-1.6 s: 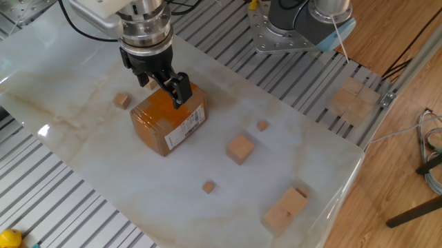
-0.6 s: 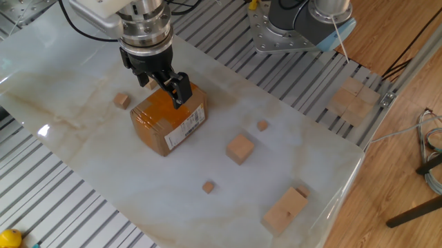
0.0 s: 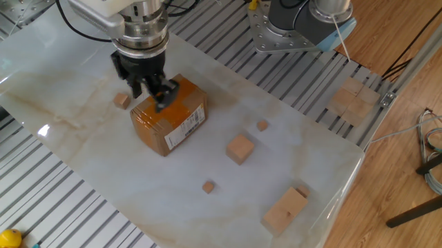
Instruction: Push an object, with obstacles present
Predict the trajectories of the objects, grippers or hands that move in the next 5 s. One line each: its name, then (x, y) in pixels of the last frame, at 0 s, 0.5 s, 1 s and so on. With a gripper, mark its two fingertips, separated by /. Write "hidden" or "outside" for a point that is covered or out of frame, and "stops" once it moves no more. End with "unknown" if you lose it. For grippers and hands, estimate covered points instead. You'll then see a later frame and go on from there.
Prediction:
gripper: (149, 102)/(148, 102) (133, 107)/(132, 107) (130, 107)/(130, 107) (134, 107)/(133, 107) (148, 118)/(147, 118) (169, 129)/(168, 129) (187, 148)/(186, 147) (197, 159)/(196, 159) (205, 169)/(205, 169) (212, 180)/(212, 179) (215, 183)/(214, 183)

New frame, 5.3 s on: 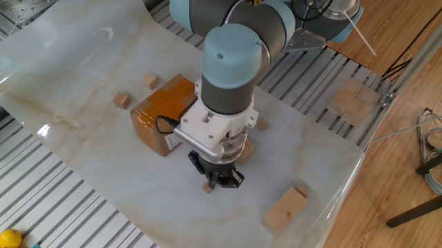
small wooden cube: (208, 187) (208, 187) (208, 187) (208, 187) (208, 187) (208, 187) (208, 187) (206, 189) (202, 194) stops
gripper: (213, 185)/(213, 185) (207, 183)/(207, 182) (206, 177)/(206, 176) (210, 175)/(209, 175) (214, 177)/(213, 177) (216, 177)/(216, 177) (216, 179)/(215, 179) (213, 183)/(212, 182) (208, 187)/(207, 187) (207, 190)/(206, 190) (209, 191)/(208, 190)

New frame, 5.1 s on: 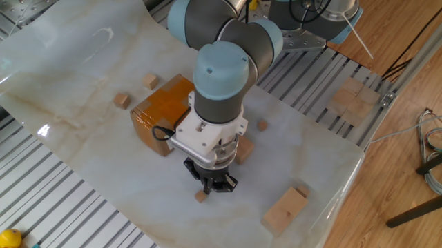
small wooden cube: (200, 196) (197, 199) (190, 205) (185, 211) (182, 214) (179, 219) stops
gripper: (208, 190)/(208, 190) (206, 191)/(205, 191) (197, 198)/(196, 198) (193, 202)/(193, 202) (185, 210)/(184, 210) (184, 213)/(183, 213) (184, 210)/(184, 209) (188, 209)/(188, 208) (188, 215)/(187, 214) (191, 223)/(191, 223) (190, 227)/(190, 227)

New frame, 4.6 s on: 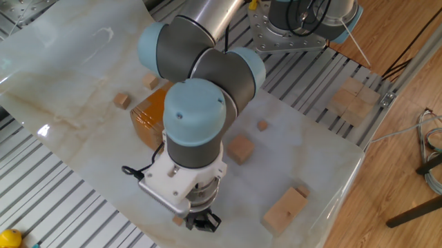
small wooden cube: (179, 219) (179, 219) (179, 219) (177, 218) (170, 212) (170, 212) (169, 211) (162, 203) (151, 194) stops
gripper: (191, 225)/(190, 225) (189, 228)/(188, 228) (184, 225)/(184, 225) (178, 218)/(177, 218) (177, 218)/(177, 217) (177, 220)/(177, 220) (162, 202)/(162, 201) (152, 192)/(151, 192) (150, 192)/(150, 192) (152, 194)/(151, 193) (153, 194)/(153, 194)

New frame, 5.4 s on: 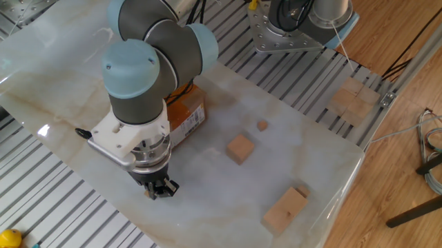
small wooden cube: (150, 193) (150, 193) (150, 193) (140, 184) (126, 172) (123, 169) (116, 164) (108, 155) (108, 155) (107, 155) (101, 151)
gripper: (154, 196)/(154, 195) (156, 199)/(156, 199) (146, 193)/(146, 193) (132, 176)/(131, 176) (133, 177)/(132, 177) (133, 177)/(132, 177) (123, 170)/(123, 169) (114, 157)/(114, 157) (115, 157)/(114, 157) (114, 159)/(113, 159) (104, 158)/(104, 158)

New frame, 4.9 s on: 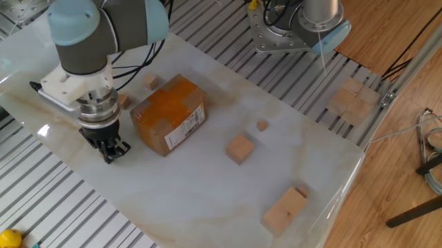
small wooden cube: (104, 154) (90, 143) (90, 143) (90, 143) (90, 143) (90, 143) (90, 143) hidden hidden hidden hidden
gripper: (110, 161)/(110, 160) (95, 147)/(94, 146) (96, 140)/(96, 140) (98, 139)/(97, 139) (96, 137)/(96, 137) (98, 136)/(97, 136) (98, 140)/(97, 139) (96, 148)/(96, 148) (87, 158)/(87, 158) (88, 162)/(87, 162) (87, 153)/(87, 153)

